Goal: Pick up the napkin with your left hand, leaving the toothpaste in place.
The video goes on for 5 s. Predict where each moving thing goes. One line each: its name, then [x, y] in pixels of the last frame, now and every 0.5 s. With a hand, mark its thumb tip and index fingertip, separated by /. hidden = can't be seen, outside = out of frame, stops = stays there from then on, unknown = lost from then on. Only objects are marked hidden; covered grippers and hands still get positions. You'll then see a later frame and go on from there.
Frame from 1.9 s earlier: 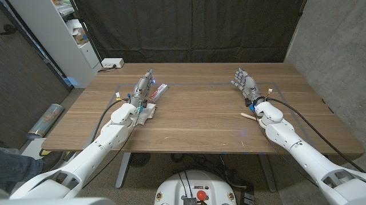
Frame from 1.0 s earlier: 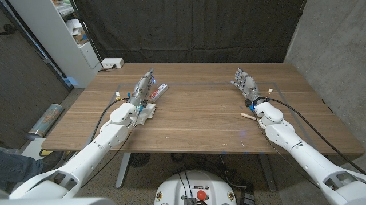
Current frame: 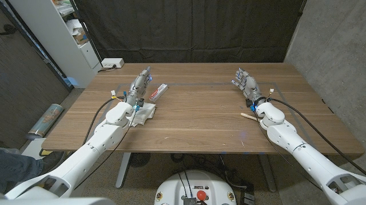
left robot hand: [148, 70]/[149, 67] [146, 69]/[148, 65] [145, 68]/[147, 65] [146, 66]/[146, 64] [148, 65]/[145, 63] [148, 66]/[145, 64] [148, 67]/[144, 65] [146, 68]/[143, 65] [146, 69]/[142, 66] stops

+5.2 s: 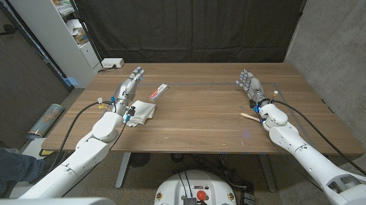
left robot hand: [144, 71]/[140, 67] [143, 72]/[139, 68] [143, 73]/[138, 68] [142, 74]/[137, 68] [143, 75]/[137, 68] [143, 76]/[136, 68] stops

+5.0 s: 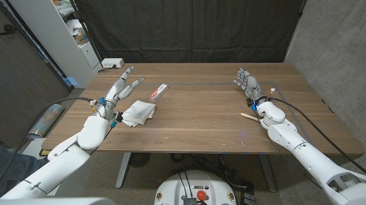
left robot hand: [144, 78]/[133, 67] [145, 80]/[134, 68] [146, 82]/[135, 70] [148, 85]/[137, 72] [151, 88]/[139, 75] [151, 92]/[139, 77] [151, 95]/[140, 80] [151, 99]/[139, 84] [151, 104]/[139, 90] [151, 108]/[140, 94] [151, 112]/[141, 98]

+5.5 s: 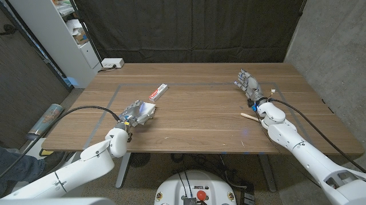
white folded napkin: [139, 113] [140, 113] [141, 113] [141, 113] [141, 113] [141, 114] [141, 112] [141, 110] [141, 106] [141, 99] [142, 93]
left robot hand: [152, 116]/[142, 102] [151, 117]/[144, 103] [150, 117]/[145, 105] [147, 118]/[145, 106] [143, 118]/[144, 108] [141, 117]/[144, 109] [141, 114]/[143, 106] [141, 112]/[143, 103] [141, 107]/[143, 98] [141, 101]/[143, 92] [142, 95]/[144, 85]

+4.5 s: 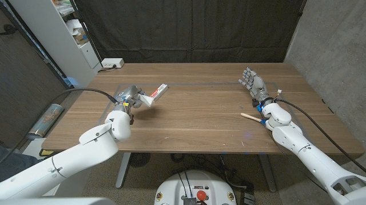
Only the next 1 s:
white folded napkin: [141, 99] [142, 93] [142, 88]
left robot hand: [141, 101]/[143, 92] [142, 95]/[144, 85] [141, 89]/[144, 79]

